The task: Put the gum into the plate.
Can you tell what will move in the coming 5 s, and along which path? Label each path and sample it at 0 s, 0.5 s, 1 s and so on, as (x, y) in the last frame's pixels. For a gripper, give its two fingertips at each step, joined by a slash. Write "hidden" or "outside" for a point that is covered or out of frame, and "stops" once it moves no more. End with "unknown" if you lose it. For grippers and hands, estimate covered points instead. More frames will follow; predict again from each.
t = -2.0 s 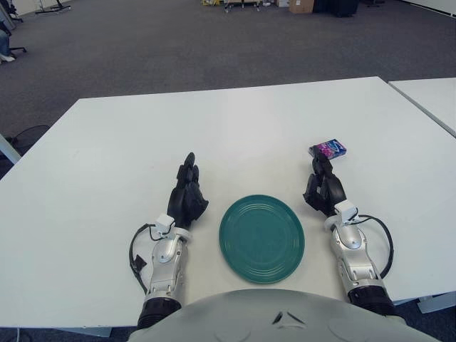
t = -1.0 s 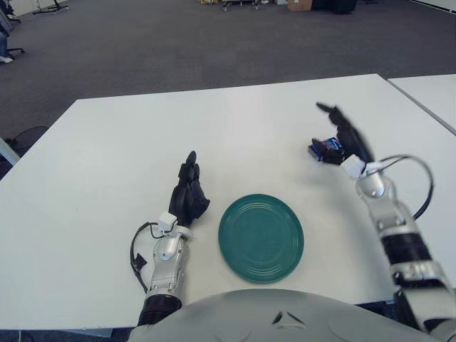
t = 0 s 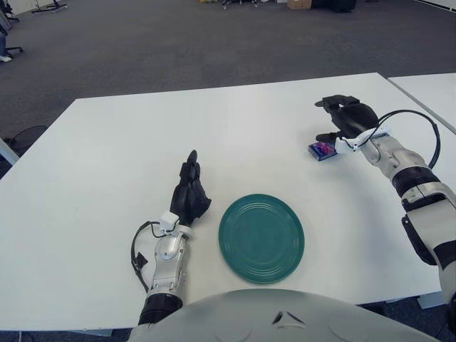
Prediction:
blue and pink gum pack: (328, 150) (328, 150) (328, 150) (330, 150) (334, 150) (338, 151) (340, 152) (342, 154) (325, 152) (307, 118) (273, 157)
right gripper: (316, 138)/(315, 105) (317, 157)/(313, 126) (312, 169)/(308, 139) (313, 169)/(310, 142) (317, 167)/(317, 145) (321, 166)/(323, 148) (320, 163)/(326, 145) (318, 160)/(329, 143) (300, 158)/(310, 140) (289, 132)/(291, 108) (266, 181)/(255, 155)

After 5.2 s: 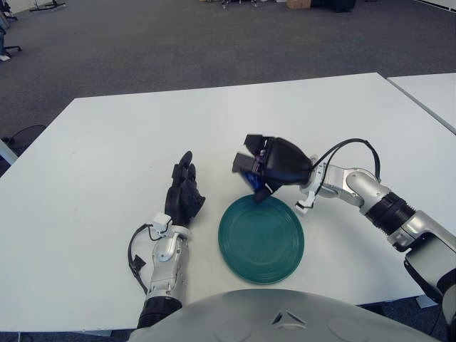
blue and pink gum pack: (259, 172) (263, 197) (269, 220) (262, 222) (255, 224) (254, 225) stops
left gripper: (192, 165)/(190, 152) (193, 165)/(190, 152) (194, 165)/(191, 152) (194, 165)/(190, 152) (190, 169)/(183, 157) (189, 171)/(179, 159) (191, 169)/(183, 158) (195, 168)/(188, 156) (197, 166)/(192, 154) stops
right gripper: (256, 200)/(241, 173) (267, 223)/(242, 197) (278, 244)/(245, 221) (273, 248)/(242, 226) (268, 249)/(220, 222) (268, 246)/(215, 213) (275, 208)/(239, 179) (284, 162)/(268, 139) (300, 143)/(295, 127) (314, 147)/(313, 135) (319, 151)/(320, 141)

